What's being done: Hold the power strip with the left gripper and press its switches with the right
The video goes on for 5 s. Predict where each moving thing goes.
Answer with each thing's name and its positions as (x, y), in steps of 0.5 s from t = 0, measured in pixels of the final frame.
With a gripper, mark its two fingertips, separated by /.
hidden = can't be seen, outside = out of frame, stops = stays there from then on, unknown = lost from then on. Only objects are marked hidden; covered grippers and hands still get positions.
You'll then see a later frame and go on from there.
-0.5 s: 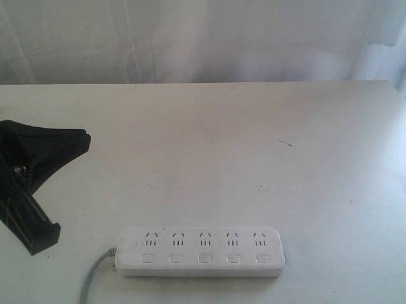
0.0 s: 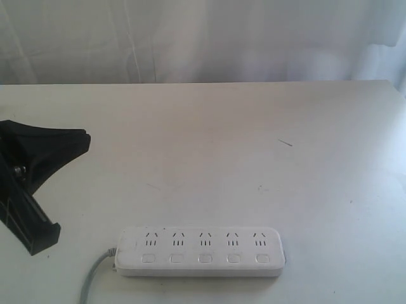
robot's left gripper: (51, 76)/(54, 79) (60, 102)/(62, 105) (58, 119)/(61, 121) outside outside outside outside outside outside stops

